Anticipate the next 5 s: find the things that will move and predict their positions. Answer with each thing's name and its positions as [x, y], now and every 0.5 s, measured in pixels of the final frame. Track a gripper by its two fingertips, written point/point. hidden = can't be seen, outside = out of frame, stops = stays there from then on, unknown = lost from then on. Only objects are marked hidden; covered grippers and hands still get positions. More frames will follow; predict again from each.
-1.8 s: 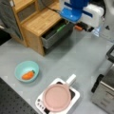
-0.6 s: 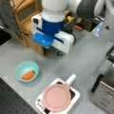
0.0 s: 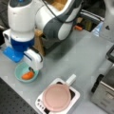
gripper: [19, 59]/[30, 68] [11, 62]/[22, 71] [15, 62]/[26, 71] [18, 65]/[30, 73] [19, 66]/[31, 74] [22, 68]/[33, 75] [23, 68]/[34, 76] [22, 68]/[33, 74] [22, 69]/[33, 75] [24, 70]/[33, 76] [26, 74]/[31, 77]

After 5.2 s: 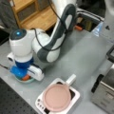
orange toy carrot: [27, 76] [25, 75] [30, 78] [34, 81] [39, 84] [44, 90] [48, 95] [50, 98] [51, 99] [52, 99] [53, 98]
gripper: [26, 74]/[31, 77] [24, 72]/[29, 74] [23, 65]/[28, 68] [29, 71]/[34, 74] [39, 80]/[44, 84] [44, 86]/[49, 90] [47, 90]/[53, 94] [49, 93]/[55, 97] [50, 94]/[56, 98] [50, 94]/[60, 100] [48, 92]/[62, 101]

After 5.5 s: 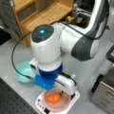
gripper: [49, 82]/[63, 91] [47, 71]/[62, 79] [53, 53]/[67, 60] [60, 38]/[72, 45] [62, 26]/[75, 33] [61, 22]/[73, 29] [59, 23]/[70, 28] [59, 23]/[70, 28] [59, 23]/[71, 28] [64, 27]/[77, 32] [64, 28]/[76, 33]

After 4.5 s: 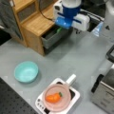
gray drawer: [55, 30] [55, 31] [55, 31] [55, 31] [56, 31] [58, 33] [61, 34] [62, 35] stops
green toy vegetable: [61, 28] [61, 29] [61, 29] [62, 29] [62, 29] [64, 31] [67, 33] stops
gripper: [64, 27]/[77, 32] [64, 28]/[76, 33] [64, 28]/[76, 33] [64, 28]/[76, 33] [65, 28]/[77, 34] [68, 30]/[80, 36] [71, 31]/[83, 37] [73, 32]/[85, 39] [74, 35]/[86, 42] [72, 28]/[84, 35] [72, 22]/[84, 29]

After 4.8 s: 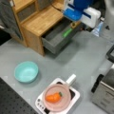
gripper: [73, 22]/[84, 29] [71, 22]/[82, 30] [66, 21]/[78, 28] [64, 26]/[75, 33] [64, 30]/[74, 37] [65, 33]/[76, 40] [66, 35]/[77, 42] stops

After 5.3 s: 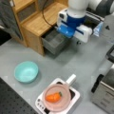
gray drawer: [62, 35] [62, 36] [63, 37] [64, 37] [64, 37] [64, 37] [64, 37] [61, 36] stops
green toy vegetable: [67, 33] [68, 34] [68, 35] [69, 36] [68, 35] [67, 34] [66, 33] [64, 32] stops
gripper: [66, 35]/[78, 42] [68, 37]/[79, 44] [69, 37]/[79, 44] [71, 38]/[81, 46] [72, 39]/[82, 47] [71, 38]/[80, 46] [60, 29]/[70, 36] [59, 27]/[69, 34] [58, 26]/[69, 33] [58, 25]/[70, 33] [56, 24]/[68, 32]

